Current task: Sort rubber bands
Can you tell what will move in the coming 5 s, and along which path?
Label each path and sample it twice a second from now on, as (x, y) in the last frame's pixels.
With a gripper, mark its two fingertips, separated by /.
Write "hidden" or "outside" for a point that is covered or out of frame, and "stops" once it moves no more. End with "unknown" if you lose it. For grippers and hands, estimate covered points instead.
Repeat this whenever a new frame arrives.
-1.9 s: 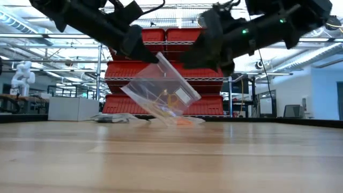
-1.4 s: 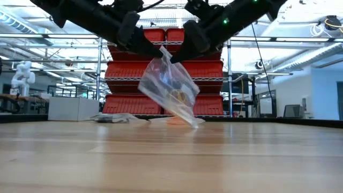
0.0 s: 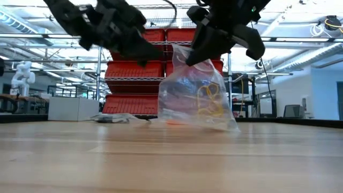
clear bag of yellow rubber bands: (195, 94) (190, 91) (185, 88) (183, 86) (187, 84) (189, 78) (196, 67) (204, 81) (210, 90) (191, 87) (189, 90)
robot's left gripper: (162, 53)/(161, 52) (181, 64)/(180, 63) (192, 69)/(191, 68) (205, 74)/(197, 69) (204, 62)/(193, 59) (198, 78)/(198, 78) (197, 65)/(197, 65) (193, 61)/(193, 61) (191, 68)/(191, 68) (166, 65)/(166, 65) (159, 76)/(159, 76)
robot's right gripper: (188, 63)/(188, 63) (189, 58)/(189, 58) (186, 48)/(186, 48) (188, 46)/(188, 46) (188, 46)/(188, 46) (188, 52)/(188, 51) (205, 45)/(200, 46) (215, 10)/(209, 21) (216, 7)/(214, 18) (237, 42)/(237, 45) (188, 40)/(189, 43)

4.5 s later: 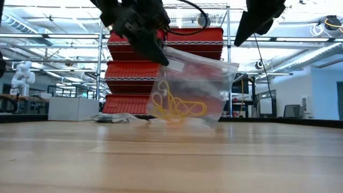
clear bag of yellow rubber bands: (191, 87) (189, 90) (186, 93) (185, 95) (186, 96) (188, 96) (190, 96) (191, 94) (206, 78) (236, 49) (264, 119)
robot's left gripper: (166, 65)/(166, 65) (159, 76)/(159, 76) (161, 75)/(161, 75) (163, 74)/(163, 74) (164, 73)/(164, 73) (167, 71)/(167, 71) (167, 71)/(167, 71) (169, 70)/(169, 70) (184, 53)/(184, 53) (207, 13)/(207, 13) (222, 101)/(222, 101)
robot's right gripper: (237, 42)/(237, 45) (188, 40)/(189, 43) (164, 58)/(170, 60) (167, 63)/(168, 64) (176, 69)/(176, 69) (194, 75)/(194, 75) (219, 90)/(219, 90) (227, 87)/(228, 87) (244, 57)/(245, 60) (271, 24)/(270, 33) (275, 20)/(274, 30)

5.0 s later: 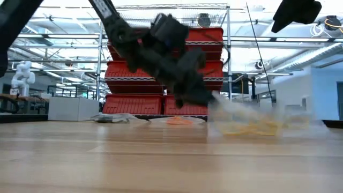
clear bag of yellow rubber bands: (264, 119) (260, 126) (264, 131) (273, 131) (279, 131) (284, 131) (293, 130) stops
clear bag of orange rubber bands: (177, 121) (177, 121) (177, 121) (179, 122) (181, 123) (181, 124) (183, 124) (190, 126) stops
clear bag of black rubber bands: (118, 118) (118, 118) (118, 118) (118, 118) (118, 118) (118, 118) (118, 118) (118, 118) (118, 118) (115, 118) (103, 120)
robot's left gripper: (222, 101)/(222, 101) (221, 89)/(224, 85) (183, 97)/(185, 97) (180, 121)/(180, 122) (185, 107)/(185, 107) (178, 117)/(178, 117) (177, 122)/(177, 122) (191, 118)/(191, 118) (148, 94)/(148, 94) (113, 122)/(113, 122) (101, 127)/(101, 127)
robot's right gripper: (275, 20)/(274, 30) (259, 55)/(260, 56) (265, 115)/(265, 115) (302, 118)/(302, 118) (268, 92)/(268, 92) (284, 133)/(284, 133) (312, 131)/(312, 131) (286, 111)/(286, 111) (279, 109)/(279, 109) (271, 105)/(271, 105) (275, 107)/(275, 107)

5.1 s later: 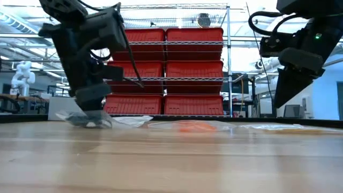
clear bag of orange rubber bands: (192, 127) (193, 126) (194, 126) (196, 126) (200, 127) (200, 127) (200, 127) (200, 127) (198, 127) stops
clear bag of black rubber bands: (101, 120) (97, 120) (93, 121) (86, 121) (76, 122) stops
robot's left gripper: (98, 128)/(98, 128) (114, 104)/(115, 105) (118, 121)/(118, 121) (104, 125)/(104, 125) (97, 116)/(97, 116) (140, 100)/(140, 100) (164, 101)/(164, 101) (162, 125)/(162, 125) (154, 119)/(154, 119) (148, 61)/(148, 61) (111, 47)/(110, 47)
robot's right gripper: (275, 107)/(275, 107) (219, 93)/(219, 93) (197, 121)/(197, 121) (204, 127)/(204, 127) (208, 120)/(208, 120) (223, 107)/(223, 107) (269, 117)/(269, 117) (284, 120)/(284, 120) (283, 120)/(283, 120) (244, 72)/(244, 72) (257, 33)/(257, 33)

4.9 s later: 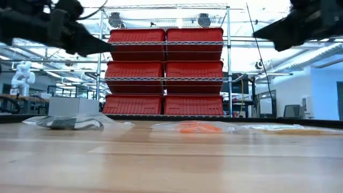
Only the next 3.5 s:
robot's left gripper: (118, 49)/(118, 49) (95, 55)/(95, 55) (90, 54)/(90, 54) (92, 53)/(92, 52) (94, 55)/(94, 55) stops
robot's right gripper: (249, 39)/(249, 39) (270, 33)/(270, 33) (264, 50)/(264, 50) (261, 59)/(261, 59) (260, 62)/(260, 62) stops

